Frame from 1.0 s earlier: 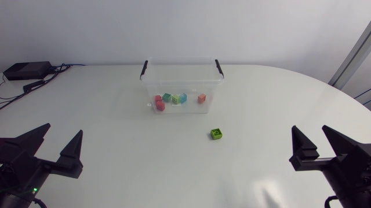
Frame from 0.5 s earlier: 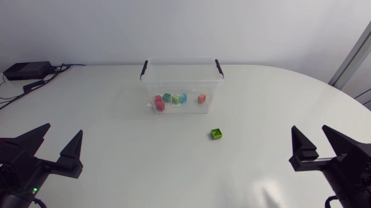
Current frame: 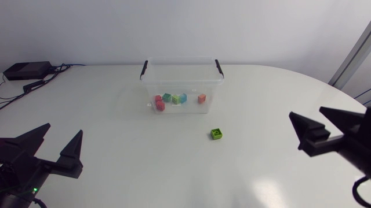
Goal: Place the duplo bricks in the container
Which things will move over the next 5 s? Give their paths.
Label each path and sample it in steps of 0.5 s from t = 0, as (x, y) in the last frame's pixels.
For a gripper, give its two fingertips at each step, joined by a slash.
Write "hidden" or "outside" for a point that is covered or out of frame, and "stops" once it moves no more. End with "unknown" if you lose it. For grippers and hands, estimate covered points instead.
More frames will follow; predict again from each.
lime green duplo brick: (216, 134) (216, 134) hidden (217, 134) (219, 133) hidden hidden hidden (196, 88) (188, 102) (188, 102)
robot's right gripper: (284, 118)/(316, 112) (230, 123)/(253, 117) (209, 138)/(230, 132) (206, 140)/(224, 135) (215, 137)/(221, 135) (217, 102)/(225, 100) (214, 51)/(223, 50) (199, 62)/(207, 61) (194, 65)/(215, 60) (249, 22)/(282, 18) (315, 21)/(360, 22)

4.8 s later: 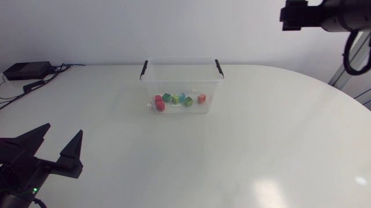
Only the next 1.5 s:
robot's right gripper: (284, 24)/(324, 23) (353, 33)/outside (366, 59)/outside (330, 97)/outside

